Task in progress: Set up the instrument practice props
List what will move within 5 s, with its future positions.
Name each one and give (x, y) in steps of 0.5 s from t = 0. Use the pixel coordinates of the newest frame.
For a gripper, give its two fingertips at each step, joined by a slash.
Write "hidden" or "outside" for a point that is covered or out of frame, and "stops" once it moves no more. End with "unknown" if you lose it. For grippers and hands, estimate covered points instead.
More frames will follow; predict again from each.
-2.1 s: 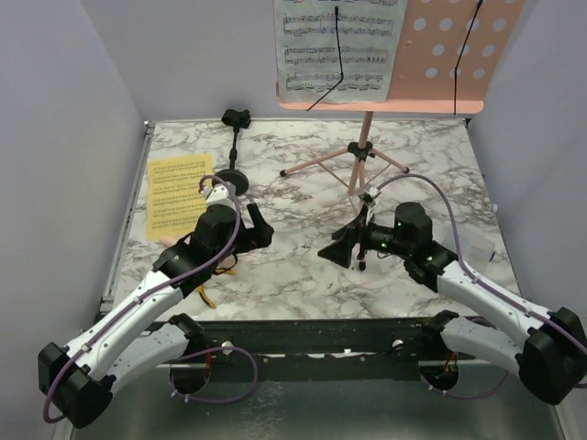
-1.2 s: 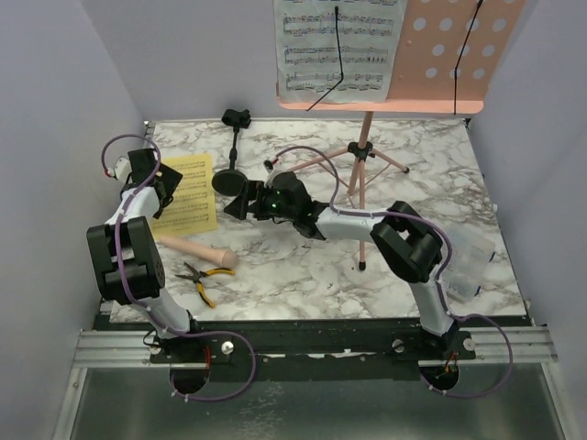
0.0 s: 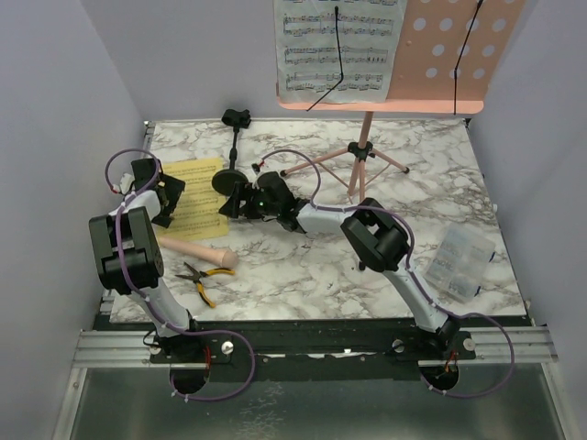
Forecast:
yellow sheet music: (191, 200) (201, 201) (202, 202) (198, 201) (197, 216) (258, 258) (292, 279) (301, 287) (314, 294) (304, 311) (297, 267)
robot's left gripper: (174, 219)/(184, 192) (183, 219)/(195, 193) (187, 220)/(198, 195) (167, 192)/(186, 165) (142, 128)/(165, 102) (256, 186)/(272, 182) (312, 233)/(310, 259) (332, 243)/(327, 261) (331, 276)/(328, 284) (324, 280)/(324, 280) (299, 239)/(299, 239)
robot's right gripper: (220, 213)/(238, 214) (221, 216)/(237, 219) (228, 223)/(230, 224) (214, 199)/(214, 199) (228, 220)/(229, 220) (306, 262)/(306, 262) (327, 281)/(327, 281) (334, 284)/(334, 284) (342, 291)/(342, 291) (340, 292)/(345, 277) (340, 260)/(358, 238)

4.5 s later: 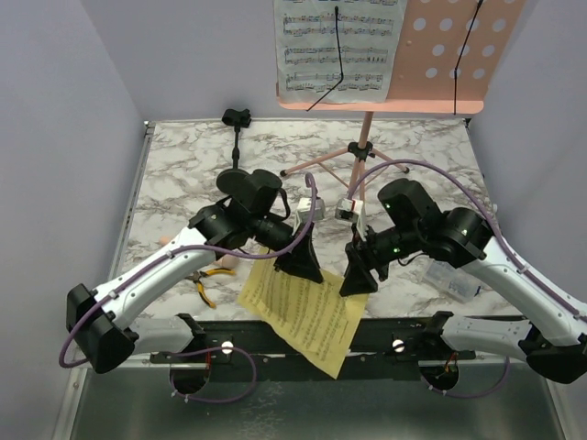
yellow sheet music: (304, 311) (297, 266) (291, 222) (286, 196) (283, 196) (280, 200) (281, 201) (301, 213) (322, 233) (323, 239) (321, 225)
robot's left gripper: (323, 280)/(323, 280) (298, 237)/(298, 237) (259, 185)/(259, 185) (248, 172)/(248, 172) (243, 175)/(243, 175) (243, 180)/(243, 180) (234, 179)/(243, 177) (216, 197)/(241, 206) (260, 217)/(283, 230) (298, 226)/(300, 240) (295, 226)/(295, 234)
robot's right gripper: (340, 291)/(345, 276) (340, 260)/(357, 238) (318, 245)/(327, 235) (319, 234)/(321, 221) (321, 200)/(322, 193) (318, 203)/(315, 198) (317, 199)/(317, 199) (330, 219)/(330, 219) (355, 240)/(355, 240) (362, 244)/(362, 244) (363, 226)/(363, 226)

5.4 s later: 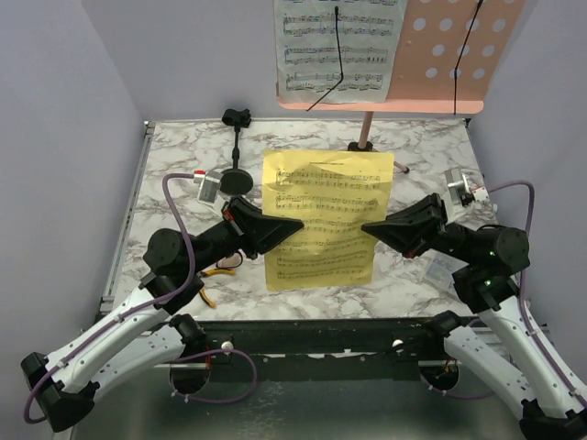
yellow sheet music: (326, 219) (314, 182) (346, 134) (396, 70) (402, 58) (408, 45) (411, 38) (414, 36) (416, 34) (419, 36) (423, 39)
robot's left gripper: (302, 221)/(302, 221) (296, 184)/(296, 184) (332, 151)/(332, 151) (373, 73)/(373, 73) (389, 34)/(389, 34) (388, 21)/(388, 21) (391, 25)/(391, 25) (393, 24)/(393, 24) (394, 21)/(394, 21) stops
robot's right gripper: (363, 220)/(363, 220) (379, 195)/(394, 192) (438, 195)/(451, 206) (498, 115)/(516, 129) (515, 66)/(545, 75) (479, 60)/(494, 60) (465, 55)/(473, 55) (458, 52)/(461, 52) (459, 52)/(460, 52) (463, 55)/(463, 55) (466, 55)/(466, 55)

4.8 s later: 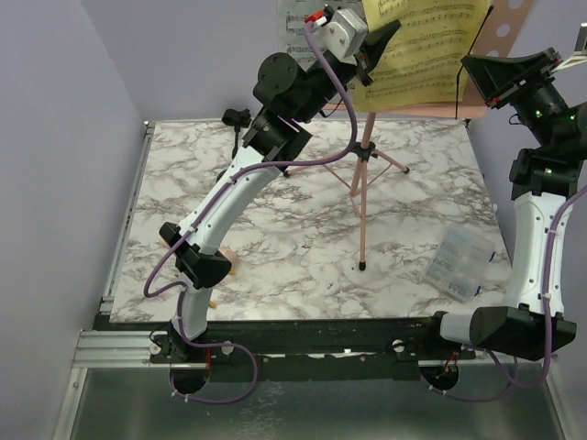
yellow sheet music: (421, 38) (427, 39) (439, 43) (447, 43) (451, 42) (450, 43) (448, 45) (446, 47) (447, 38) (448, 43) (447, 47)
robot's left gripper: (395, 19)/(395, 19) (402, 20)/(402, 20) (418, 32)/(418, 32) (425, 29)/(425, 29) (431, 34)/(431, 34) (425, 29)/(428, 34) (405, 34)/(424, 60) (387, 14)/(392, 18) (398, 6)/(398, 6) (398, 25)/(398, 25) (400, 25)/(400, 25)
robot's right gripper: (466, 56)/(466, 56) (464, 56)/(464, 56) (462, 58)/(462, 58) (461, 58)/(461, 58) (460, 59)/(460, 58) (456, 61)/(458, 60) (454, 63)/(458, 60) (455, 60)/(457, 58) (452, 62)/(452, 62) (450, 64)/(450, 64) (444, 67)/(447, 63)

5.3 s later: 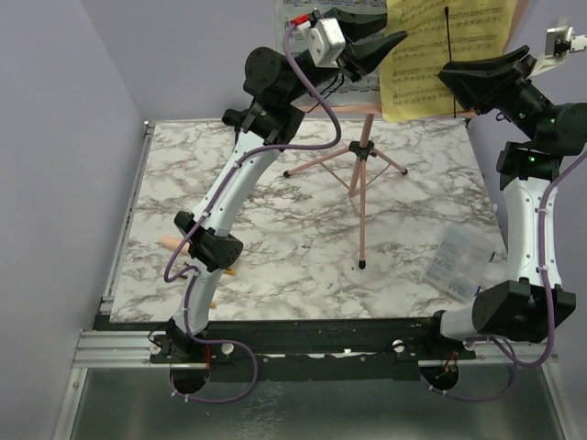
robot's left gripper: (395, 13)/(402, 28) (372, 5)/(394, 45) (357, 56)/(374, 83) (355, 125)/(369, 131) (359, 127)/(375, 134) (321, 158)/(335, 180) (265, 216)/(293, 218) (219, 208)/(229, 180) (230, 181)/(227, 152) (233, 183)/(232, 171) (227, 207)/(227, 202)
robot's right gripper: (441, 71)/(447, 64) (455, 62)/(474, 56) (476, 70)/(504, 75) (478, 78)/(493, 80) (471, 81)/(502, 87) (474, 129)/(511, 138) (385, 217)/(396, 227) (355, 230)/(368, 234) (359, 232)/(374, 234) stops

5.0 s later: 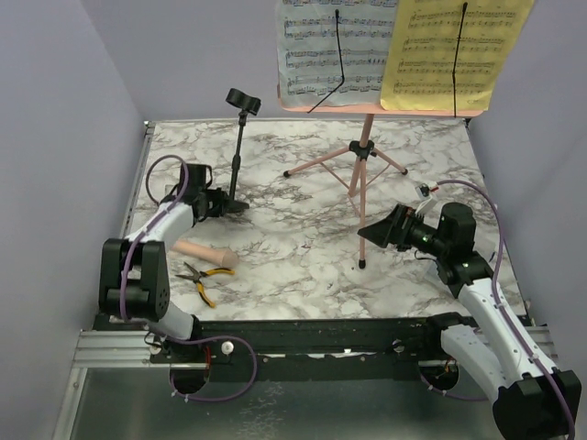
black microphone stand: (238, 153) (254, 164) (263, 179) (265, 186) (269, 190) (280, 200) (274, 207) (266, 213) stops
pink toy microphone: (201, 251) (201, 251) (201, 251) hidden hidden (201, 251) (201, 251) (201, 251) (199, 245) (197, 227) (213, 218)
robot's left gripper: (227, 203)/(228, 197) (234, 219)/(235, 214) (246, 233)/(246, 229) (249, 241)/(249, 237) (251, 244)/(251, 240) (235, 247)/(243, 221) (195, 242)/(213, 216) (199, 266)/(216, 240) (202, 265)/(210, 249) (194, 227)/(199, 216) (215, 225)/(223, 217)
robot's right gripper: (360, 230)/(375, 233) (356, 237)/(369, 233) (301, 243)/(315, 232) (272, 193)/(285, 183) (263, 178)/(263, 178) (278, 192)/(279, 191) (261, 200)/(262, 198) (262, 219)/(283, 201) (296, 259)/(317, 240) (307, 252)/(332, 236) (268, 231)/(292, 211)

